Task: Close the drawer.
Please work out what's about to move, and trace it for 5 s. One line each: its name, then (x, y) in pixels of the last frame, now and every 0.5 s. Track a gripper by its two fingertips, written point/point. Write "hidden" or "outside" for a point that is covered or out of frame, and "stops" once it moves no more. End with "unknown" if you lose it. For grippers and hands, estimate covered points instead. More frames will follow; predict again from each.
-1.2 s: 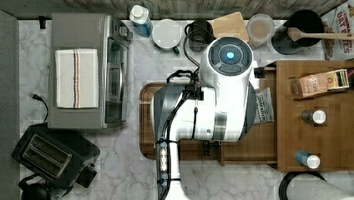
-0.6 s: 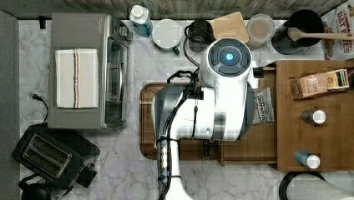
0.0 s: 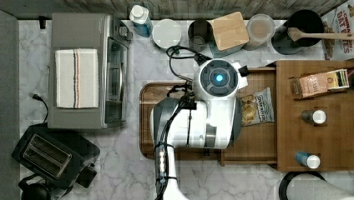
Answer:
wooden drawer with black handle: (249, 115) (249, 115) (249, 115) (249, 115) (249, 115) (250, 115) (251, 115) (268, 115) (285, 115) (295, 115) (299, 115)
gripper: (206, 94)/(201, 92) (189, 99)/(184, 98) (183, 100)/(179, 100) (189, 105)/(184, 105) (189, 112)/(185, 112) (191, 110)/(187, 110) (201, 109)/(197, 110) (210, 113)/(205, 113) (235, 112)/(230, 113) (255, 112)/(251, 112) (256, 112)/(251, 112)

